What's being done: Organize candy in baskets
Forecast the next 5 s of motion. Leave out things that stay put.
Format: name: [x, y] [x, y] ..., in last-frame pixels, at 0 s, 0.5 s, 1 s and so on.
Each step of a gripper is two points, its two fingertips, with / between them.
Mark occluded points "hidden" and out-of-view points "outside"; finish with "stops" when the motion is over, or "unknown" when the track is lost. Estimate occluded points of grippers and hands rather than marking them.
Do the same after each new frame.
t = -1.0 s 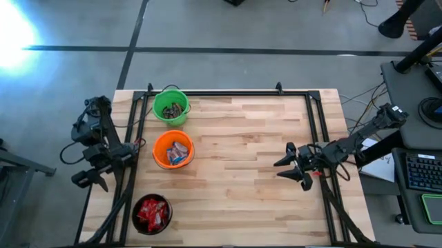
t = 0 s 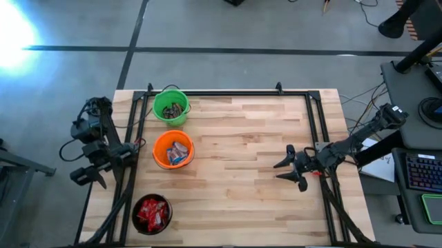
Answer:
robot's left gripper: [116, 185]/[105, 190] [118, 181]/[108, 187] [118, 181]/[108, 187] [118, 181]/[107, 187] [117, 180]/[107, 186] [122, 176]/[114, 183] [127, 182]/[118, 190] [120, 201]/[109, 206] [119, 203]/[109, 208] [125, 204]/[115, 208] [135, 201]/[126, 206]
robot's right gripper: [275, 176]/[273, 168] [275, 176]/[273, 168] [281, 171]/[278, 163] [283, 170]/[280, 162] [282, 157]/[280, 149] [279, 143]/[280, 136] [281, 127]/[283, 121] [276, 130]/[278, 124] stops

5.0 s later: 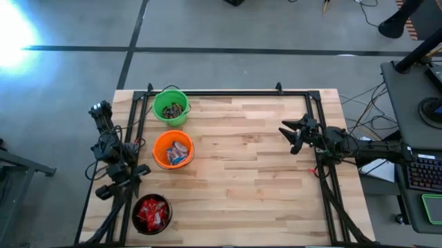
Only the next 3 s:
robot's left gripper: [135, 201]/[126, 206] [156, 188]/[149, 195] [163, 179]/[158, 186] stops

